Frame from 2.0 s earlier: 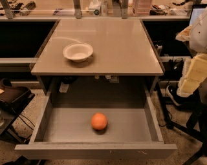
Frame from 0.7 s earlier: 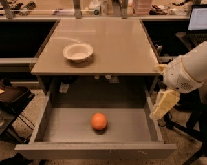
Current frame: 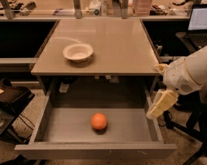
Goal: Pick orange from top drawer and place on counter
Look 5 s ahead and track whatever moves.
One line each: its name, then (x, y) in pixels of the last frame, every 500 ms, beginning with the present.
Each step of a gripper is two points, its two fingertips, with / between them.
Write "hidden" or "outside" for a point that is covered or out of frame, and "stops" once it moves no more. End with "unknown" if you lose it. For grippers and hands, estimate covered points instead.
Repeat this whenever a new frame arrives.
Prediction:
robot gripper: (149, 116)/(153, 67) (134, 109)/(144, 62) (123, 112)/(136, 66) (113, 118)/(128, 74) (110, 120)/(125, 77) (106, 123)/(119, 81) (102, 126)/(112, 87) (101, 128)/(112, 92) (100, 134)/(112, 100) (97, 135)/(108, 102) (97, 136)/(108, 104)

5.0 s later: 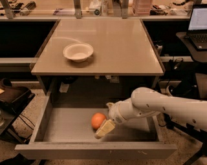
orange: (99, 121) (100, 120) (101, 119) (103, 112) (106, 84) (108, 61) (107, 58) (124, 46) (137, 35) (135, 42) (134, 53)
robot gripper: (97, 136)/(108, 104) (97, 130)/(104, 109) (98, 127)/(103, 110) (100, 121)/(105, 104) (103, 94)/(108, 77) (103, 71)/(109, 55) (103, 68)/(109, 52) (120, 56)/(125, 41) (132, 45)/(136, 31) (130, 51)/(135, 38) (129, 62)/(134, 49)

